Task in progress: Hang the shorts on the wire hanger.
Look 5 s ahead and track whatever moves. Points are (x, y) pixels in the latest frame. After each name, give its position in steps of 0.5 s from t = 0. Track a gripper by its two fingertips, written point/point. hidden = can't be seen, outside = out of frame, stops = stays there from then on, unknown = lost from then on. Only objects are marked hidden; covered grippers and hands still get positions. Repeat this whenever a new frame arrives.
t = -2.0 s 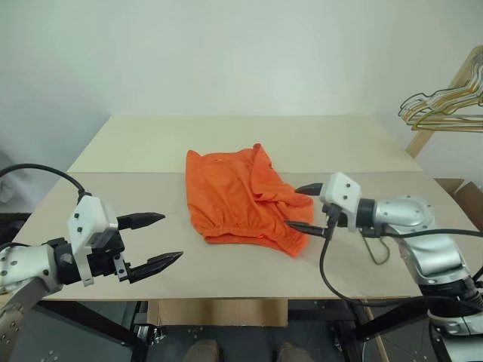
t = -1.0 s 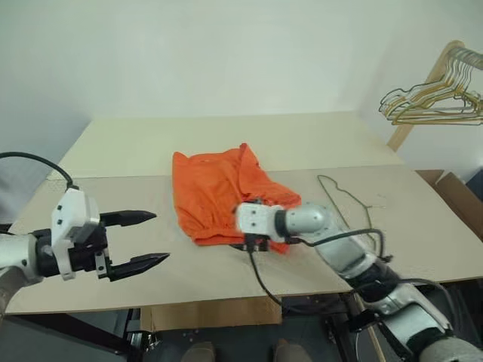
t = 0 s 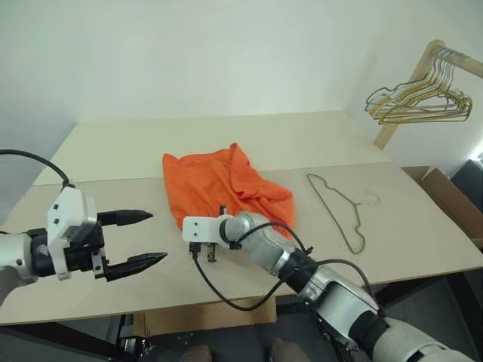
orange shorts: (220, 201) (230, 208) (238, 215) (246, 222) (246, 224) (245, 226) (244, 227) (239, 228) (237, 221) (236, 232) (235, 232)
green wire hanger: (343, 207) (337, 205) (331, 201) (325, 198) (321, 196) (321, 196) (321, 196) (311, 191) (318, 189) stops
beige table cover sheet: (224, 234) (220, 235) (214, 236) (209, 238) (205, 238) (205, 238) (205, 238) (197, 239) (204, 234) stops
left gripper: (153, 216)/(168, 254) (160, 217)/(169, 247) (165, 218)/(168, 238) (171, 219)/(168, 228) (172, 229)/(170, 238) (172, 239)/(171, 244) (171, 241)/(170, 246) (162, 252)/(162, 256) (155, 252)/(155, 256) (156, 256)/(155, 262) (155, 256)/(154, 262)
right gripper: (211, 232)/(209, 239) (236, 240)/(236, 246) (260, 248)/(261, 254) (285, 255)/(287, 261) (292, 249)/(302, 267) (298, 245)/(314, 278) (291, 253)/(297, 284) (291, 264)/(293, 271) (301, 241)/(302, 248) (289, 246)/(296, 279) (287, 242)/(294, 275)

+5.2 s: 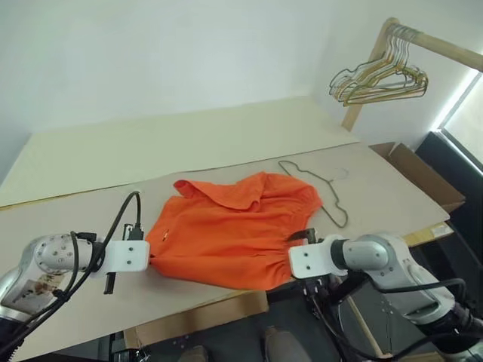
orange shorts: (235, 232) (232, 227) (227, 230) (218, 191) (206, 66) (216, 112) (206, 194) (201, 221) (206, 228) (213, 232) (216, 233)
green wire hanger: (319, 187) (323, 184) (322, 183) (321, 182) (318, 180) (304, 179) (298, 180) (312, 183) (327, 187) (336, 190) (342, 191)
beige table cover sheet: (204, 235) (206, 229) (206, 228) (204, 229) (199, 230) (189, 237) (187, 241) (198, 237) (209, 232) (216, 229) (220, 227)
left gripper: (154, 256)/(154, 262) (153, 259)/(153, 265) (146, 269)/(148, 278) (138, 284)/(142, 297) outside (158, 179)/(157, 183) (141, 239)/(142, 245) (141, 294)/(144, 300) (163, 267)/(169, 283) (188, 207)/(199, 240) (217, 176)/(231, 214)
right gripper: (287, 240)/(293, 273) (286, 240)/(289, 262) (294, 253)/(296, 260) (294, 193)/(297, 200) (273, 38)/(275, 43) (279, 112)/(280, 118) (270, 192)/(273, 199) (273, 214)/(278, 222) (298, 208)/(296, 222) (332, 190)/(317, 212) (367, 194)/(347, 215)

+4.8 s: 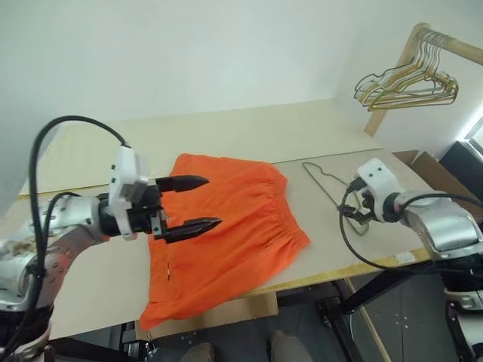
orange shorts: (216, 233) (214, 234) (210, 235) (207, 237) (202, 240) (197, 243) stops
green wire hanger: (342, 191) (339, 191) (336, 192) (322, 185) (287, 166) (253, 148) (243, 143) (242, 140) (232, 179) (239, 181) (238, 178)
beige table cover sheet: (220, 227) (219, 227) (215, 228) (211, 230) (204, 233) (198, 236) stops
left gripper: (210, 181)/(223, 220) (221, 175)/(235, 212) (220, 177)/(232, 214) (217, 175)/(228, 209) (213, 170)/(222, 201) (208, 165)/(216, 193) (211, 179)/(213, 192) (208, 183)/(209, 186) (191, 204)/(192, 209) (196, 204)/(196, 209) (197, 202)/(195, 211)
right gripper: (357, 187)/(337, 208) (367, 203)/(353, 219) (359, 209)/(354, 215) (349, 197)/(347, 200) (331, 170)/(331, 173) (314, 143)/(316, 146) (307, 137)/(308, 140) (312, 133)/(303, 150) (310, 147)/(303, 183) (282, 186)/(280, 209) (279, 202)/(278, 208)

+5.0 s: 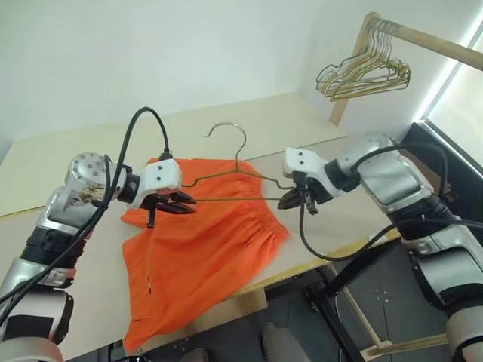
orange shorts: (198, 241) (203, 238) (208, 235) (213, 234) (216, 234) (219, 234) (220, 234) (223, 231) (223, 229) (212, 235) (195, 243)
green wire hanger: (238, 178) (305, 194) (331, 204) (316, 208) (305, 205) (299, 203) (301, 201) (303, 192) (287, 176) (248, 170) (241, 173)
beige table cover sheet: (198, 235) (205, 233) (213, 229) (218, 227) (223, 227) (230, 225) (232, 225) (232, 225) (227, 226) (215, 228) (198, 235)
left gripper: (197, 202)/(195, 211) (194, 186)/(198, 212) (205, 187)/(209, 223) (202, 192)/(206, 228) (200, 197)/(203, 234) (198, 199)/(200, 238) (196, 201)/(198, 239) (195, 198)/(197, 237) (202, 180)/(202, 219) (222, 144)/(214, 182) (207, 172)/(201, 198)
right gripper: (279, 202)/(278, 208) (321, 236)/(322, 240) (333, 252)/(334, 255) (325, 258)/(326, 261) (313, 250)/(314, 254) (306, 244)/(308, 249) (302, 237)/(304, 242) (302, 228)/(304, 233) (300, 214)/(301, 218) (293, 204)/(292, 208) (289, 205)/(288, 210)

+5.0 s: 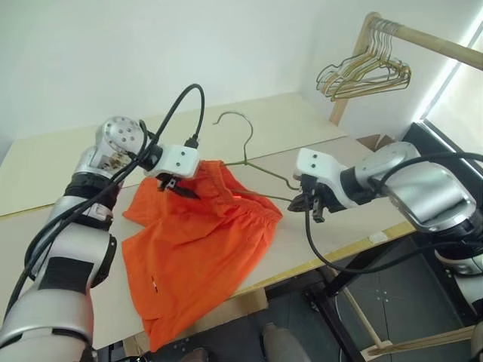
orange shorts: (195, 243) (195, 243) (195, 242) (195, 242) (198, 241) (231, 256) stops
green wire hanger: (241, 173) (238, 176) (238, 169) (239, 162) (238, 158) (230, 206) (227, 210) (230, 209) (232, 209) (234, 206) (237, 203)
left gripper: (207, 172)/(201, 198) (198, 183)/(198, 189) (198, 183)/(198, 189) (198, 183)/(198, 189) (197, 184)/(197, 189) (187, 213)/(187, 217) (186, 218)/(186, 222) (188, 215)/(188, 220) (190, 215)/(190, 219) (183, 210)/(183, 220) (173, 204)/(174, 222)
right gripper: (289, 205)/(288, 210) (292, 198)/(288, 210) (278, 208)/(275, 217) (263, 218)/(263, 224) (263, 225)/(265, 229) (301, 228)/(303, 232) (305, 219)/(306, 225) (302, 198)/(295, 225) (238, 192)/(229, 220) (232, 194)/(226, 212) (233, 194)/(230, 203)

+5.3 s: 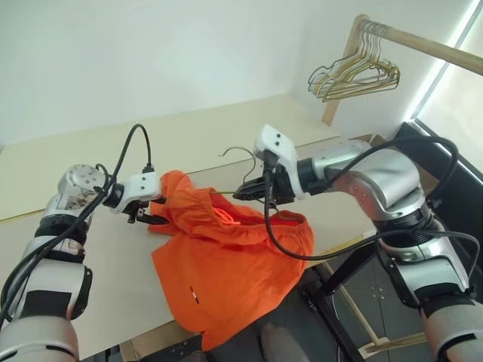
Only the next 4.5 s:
orange shorts: (229, 256) (229, 257) (230, 257) (232, 256) (232, 256) (232, 256) (235, 253) (235, 251) (234, 247) (235, 244)
green wire hanger: (239, 201) (240, 203) (246, 203) (247, 203) (247, 204) (248, 205) (250, 206) (248, 207) (244, 198) (245, 193)
left gripper: (168, 201)/(169, 222) (161, 202)/(161, 211) (145, 212)/(145, 216) (162, 206)/(160, 220) (175, 204)/(174, 217) (166, 199)/(166, 205) (159, 195)/(160, 203) (165, 196)/(162, 217) (204, 201)/(202, 226) (205, 201)/(206, 206)
right gripper: (233, 194)/(233, 198) (236, 196)/(236, 200) (241, 196)/(241, 200) (242, 197)/(242, 200) (241, 196)/(241, 200) (246, 197)/(246, 201) (249, 199)/(250, 203) (247, 200)/(248, 204) (243, 190)/(243, 194) (242, 186)/(242, 189)

